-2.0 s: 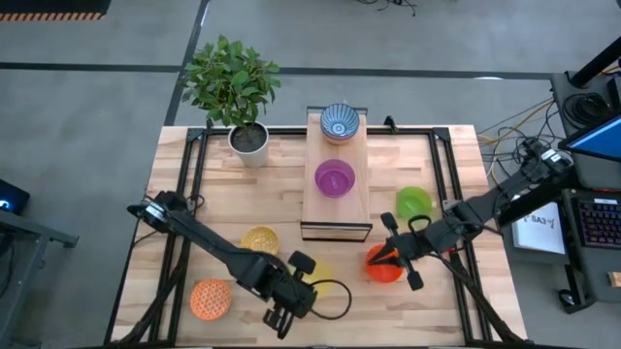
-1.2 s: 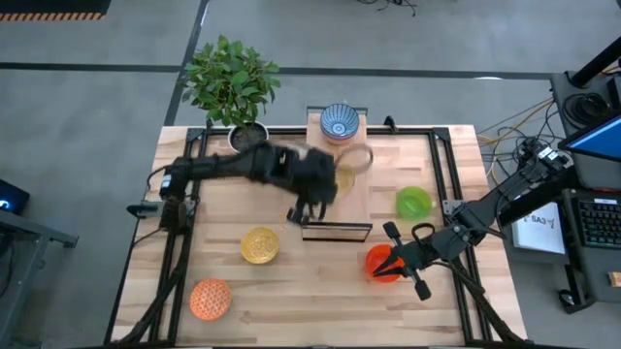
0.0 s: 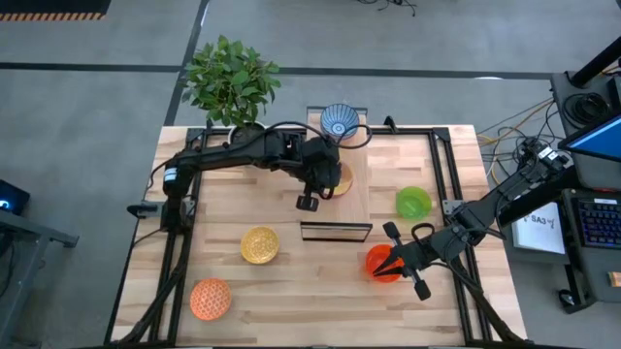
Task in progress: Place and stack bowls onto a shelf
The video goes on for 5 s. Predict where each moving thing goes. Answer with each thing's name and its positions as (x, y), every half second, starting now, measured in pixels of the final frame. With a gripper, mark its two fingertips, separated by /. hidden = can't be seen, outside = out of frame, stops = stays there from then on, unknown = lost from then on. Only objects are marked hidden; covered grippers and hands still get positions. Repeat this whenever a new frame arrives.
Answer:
yellow patterned bowl: (260, 245) (260, 245) (260, 245) (260, 245) (260, 245) (260, 245) (260, 245) (262, 244) (264, 236) (265, 228) (281, 194)
robot's left gripper: (329, 183)/(328, 186) (333, 186)/(332, 188) (317, 210)/(317, 210) (294, 233)/(294, 233) (266, 222)/(266, 222) (258, 230)/(258, 230) (260, 253)/(259, 257) (260, 260)/(259, 273) (261, 265)/(261, 266) (262, 262)/(261, 262) (273, 236)/(272, 237)
robot's right gripper: (374, 275)/(374, 275) (374, 275)/(374, 275) (370, 266)/(370, 266) (359, 226)/(359, 226) (364, 197)/(364, 197) (364, 196)/(364, 196) (364, 199)/(364, 198) (364, 200)/(364, 200) (362, 211)/(362, 211) (364, 223)/(364, 223) (366, 225)/(366, 224)

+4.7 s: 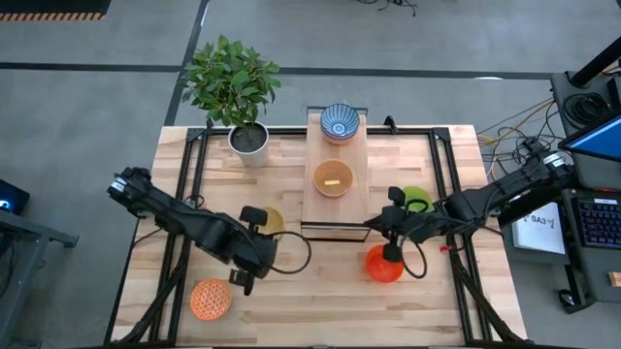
yellow patterned bowl: (266, 225) (292, 174) (317, 122) (323, 117) (328, 112) (334, 107) (337, 112) stops
robot's left gripper: (262, 248)/(262, 249) (285, 214)/(285, 215) (320, 146)/(319, 147) (335, 126)/(335, 127) (335, 125)/(335, 126) (334, 125)/(334, 127) (337, 124)/(337, 128) (340, 124)/(339, 136) (327, 108)/(327, 118) (322, 116)/(322, 119) (315, 156)/(314, 159)

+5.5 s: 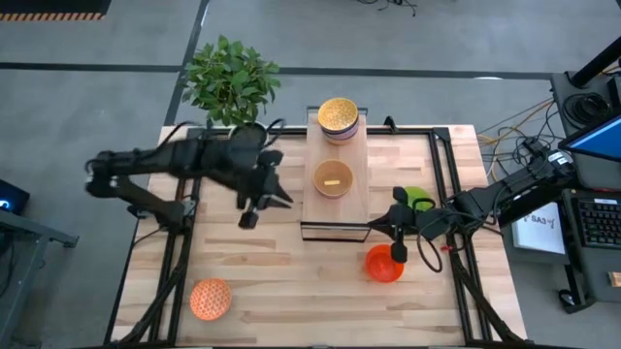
translucent green bowl: (413, 204) (413, 204) (413, 204) (413, 204) (413, 204) (416, 202) (408, 171) (356, 169) (337, 171) stops
robot's left gripper: (292, 202)/(291, 206) (275, 213)/(275, 216) (276, 217)/(275, 220) (275, 216)/(275, 219) (275, 216)/(275, 219) (275, 216)/(274, 220) (275, 216)/(274, 219) (276, 216)/(275, 219) (276, 216)/(275, 219) (272, 225)/(272, 228) (237, 281)/(238, 283)
robot's right gripper: (367, 225)/(367, 225) (393, 211)/(393, 211) (408, 201)/(409, 201) (394, 205)/(401, 202) (393, 205)/(398, 203) (399, 204)/(399, 204) (397, 180)/(397, 180) (346, 186)/(346, 186) (333, 190)/(333, 188) (337, 190)/(338, 182) (337, 209)/(338, 200)

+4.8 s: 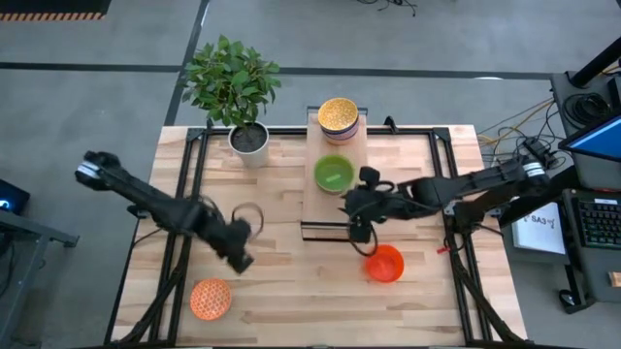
orange patterned bowl: (211, 300) (211, 300) (210, 300) (209, 300) (243, 263) (277, 227) (297, 179) (310, 122) (323, 100) (330, 104) (331, 106)
robot's left gripper: (244, 259)/(245, 261) (228, 299)/(229, 301) (220, 306)/(227, 311) (224, 305)/(229, 309) (230, 315)/(230, 315) (271, 263)/(271, 263) (302, 189)/(302, 189) (314, 131)/(314, 131) (323, 121)/(323, 121) (328, 123)/(328, 123) (331, 123)/(331, 123)
robot's right gripper: (339, 206)/(340, 197) (342, 208)/(343, 199) (344, 210)/(345, 201) (344, 211)/(345, 202) (346, 214)/(347, 206) (350, 219)/(350, 210) (352, 222)/(352, 214) stops

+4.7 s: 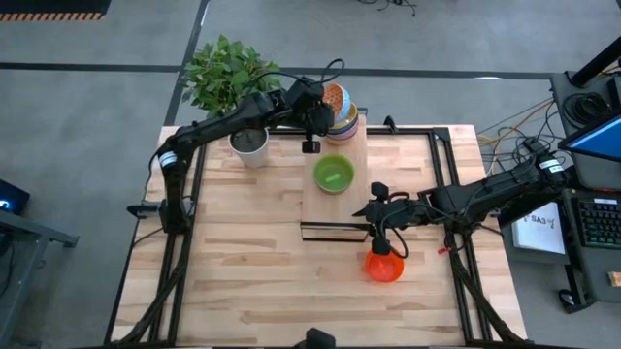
orange patterned bowl: (331, 105) (332, 106) (333, 114) stops
robot's left gripper: (329, 123)/(329, 124) (331, 124)/(331, 124) (329, 132)/(329, 133) (332, 124)/(332, 131) (329, 129)/(329, 134) (327, 131)/(327, 135) (319, 131)/(318, 135) (331, 128)/(331, 128) (332, 124)/(332, 124) (320, 127)/(320, 127) (310, 131)/(310, 131)
robot's right gripper: (352, 226)/(352, 217) (352, 226)/(352, 217) (352, 226)/(352, 217) (352, 226)/(352, 217) (352, 226)/(352, 217) (352, 226)/(352, 217) (352, 225)/(352, 217) (352, 225)/(352, 217) (352, 225)/(352, 217) (351, 214)/(353, 206) (366, 145)/(366, 145)

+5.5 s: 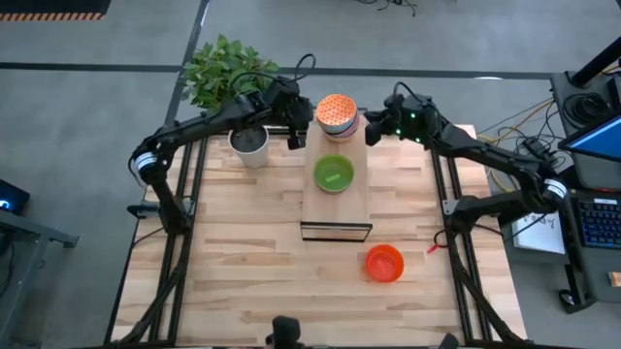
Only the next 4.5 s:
robot's left gripper: (311, 120)/(311, 120) (312, 120)/(312, 120) (316, 122)/(316, 122) (312, 123)/(312, 123) (312, 145)/(312, 145) (296, 215)/(296, 215) (281, 237)/(281, 237) stops
robot's right gripper: (365, 112)/(365, 112) (358, 115)/(358, 115) (355, 121)/(355, 121) (358, 121)/(358, 121) (369, 142)/(369, 142) (368, 215)/(368, 215) (366, 254)/(366, 254) (366, 282)/(366, 282) (382, 283)/(383, 281) (372, 284)/(376, 273)

